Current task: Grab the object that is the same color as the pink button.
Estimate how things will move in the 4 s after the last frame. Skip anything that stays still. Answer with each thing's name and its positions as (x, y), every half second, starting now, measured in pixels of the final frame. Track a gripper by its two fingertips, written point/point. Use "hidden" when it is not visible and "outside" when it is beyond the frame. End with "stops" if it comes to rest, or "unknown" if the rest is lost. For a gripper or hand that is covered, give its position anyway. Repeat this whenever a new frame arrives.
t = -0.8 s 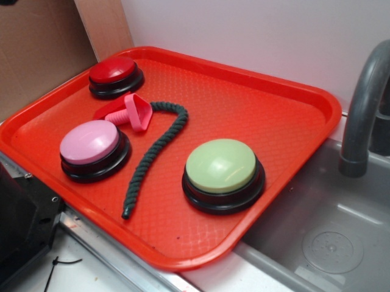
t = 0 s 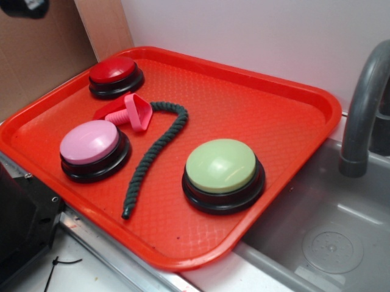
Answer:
pink toy screw with triangular head: (131, 113) (131, 113) (131, 113) (131, 113) (131, 113) (136, 111) (138, 110) (128, 74) (117, 38)
robot's right gripper: outside/(40, 14) (35, 38)/(86, 32) (77, 68)/(126, 60) (107, 91)/(153, 86) (121, 111)/(165, 110) (131, 111)/(158, 111) (132, 110)/(153, 110) (122, 80)/(143, 81) (107, 37)/(124, 38)

